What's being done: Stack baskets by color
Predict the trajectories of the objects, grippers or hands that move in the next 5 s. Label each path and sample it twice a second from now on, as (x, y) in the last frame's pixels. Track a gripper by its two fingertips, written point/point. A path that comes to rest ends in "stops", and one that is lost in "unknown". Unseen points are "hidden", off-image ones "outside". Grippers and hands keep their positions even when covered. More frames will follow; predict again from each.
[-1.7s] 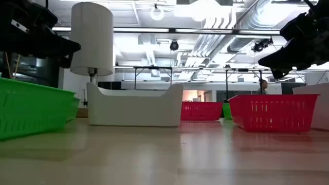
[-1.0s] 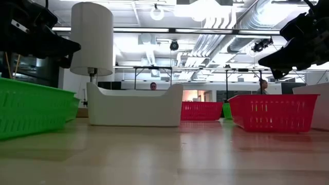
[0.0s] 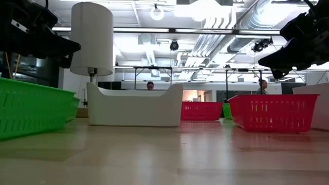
robot's left gripper: (79, 47)/(79, 47) (79, 47)/(79, 47) (80, 7)/(80, 7) outside outside outside outside outside (53, 58)/(61, 50) (13, 72)/(26, 70) (7, 88)/(22, 89)
robot's right gripper: (260, 62)/(260, 62) (260, 62)/(260, 62) (260, 62)/(260, 62) (260, 62)/(260, 62) (258, 40)/(258, 40) outside outside outside outside stops

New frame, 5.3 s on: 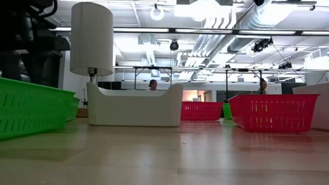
green plastic basket: (27, 108) (27, 108) (27, 108) (27, 108) (27, 108) (27, 108) (27, 108) (26, 109) (24, 108) (24, 107) (34, 108)
green plastic basket: (45, 107) (45, 107) (43, 107) (48, 101) (45, 86) (41, 70) (36, 55) (39, 58) (35, 53) (31, 65) (38, 71)
robot's left gripper: (19, 88)/(34, 88) (10, 97)/(24, 98) (12, 103)/(22, 104) (30, 91)/(30, 91) (54, 25)/(54, 25) outside outside outside outside outside outside
robot's right gripper: outside outside outside stops

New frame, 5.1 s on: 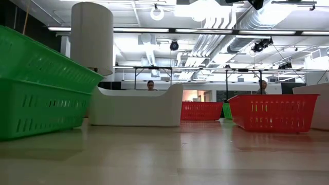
green plastic basket: (40, 72) (37, 98) (37, 102) stops
robot's left gripper: outside outside/(6, 35) outside outside outside outside outside stops
robot's right gripper: outside/(226, 1) outside/(226, 1) outside/(226, 1) outside outside outside outside outside (232, 31)/(235, 33) (255, 81)/(267, 81) (258, 100)/(271, 100)

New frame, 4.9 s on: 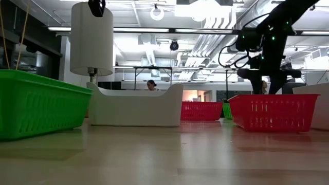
green plastic basket: (245, 111) (245, 111) (243, 104) (237, 75) (223, 51) (200, 39) (186, 37) (182, 40) (178, 43) (150, 41) (106, 36)
robot's left gripper: outside outside outside outside outside outside (145, 38)/(151, 26) (146, 63)/(154, 54) (148, 61)/(149, 61) (146, 57)/(146, 57) (102, 15)/(102, 15)
robot's right gripper: (257, 98)/(269, 98) (260, 105)/(269, 106) (262, 105)/(262, 105) (248, 66)/(248, 66) (239, 44)/(239, 44) (216, 37)/(216, 37) (202, 46)/(202, 46) (202, 47)/(202, 47) (199, 44)/(199, 45) (195, 23)/(202, 34) (221, 1)/(228, 12)

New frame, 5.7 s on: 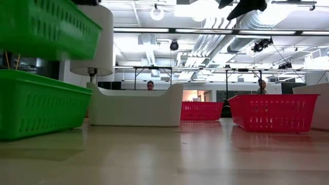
green plastic basket: (44, 29) (44, 40) (44, 50) (44, 46) (43, 58) (43, 83) (43, 82) (43, 83) (43, 84) (44, 87) (42, 91)
robot's left gripper: (57, 47)/(57, 47) (48, 65)/(48, 65) (55, 67)/(55, 67) (48, 65)/(48, 65) (48, 68)/(48, 68) (49, 69)/(44, 65) (71, 38)/(62, 26) (65, 49)/(65, 49) (67, 68)/(67, 68) (96, 35)/(96, 35) (85, 47)/(85, 47)

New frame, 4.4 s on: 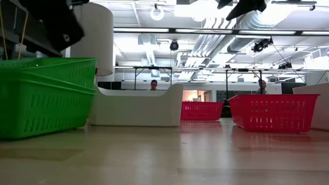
green plastic basket: (44, 87) (43, 90) (41, 94) stops
red plastic basket: (201, 111) (201, 111) (201, 111) (201, 111) (201, 111) (201, 111) (201, 111) (201, 111) (202, 111) (209, 91) (215, 72)
robot's left gripper: (88, 36)/(88, 36) (85, 42)/(85, 42) (83, 67)/(83, 67) outside outside outside stops
robot's right gripper: (218, 9)/(226, 19) (218, 9)/(226, 19) (218, 9)/(226, 19) (216, 8)/(225, 18) (219, 6)/(224, 17) (226, 13)/(230, 22) (209, 42)/(220, 48) (210, 102)/(222, 100) (213, 107)/(217, 107) (214, 97)/(214, 97) (237, 44)/(237, 44)

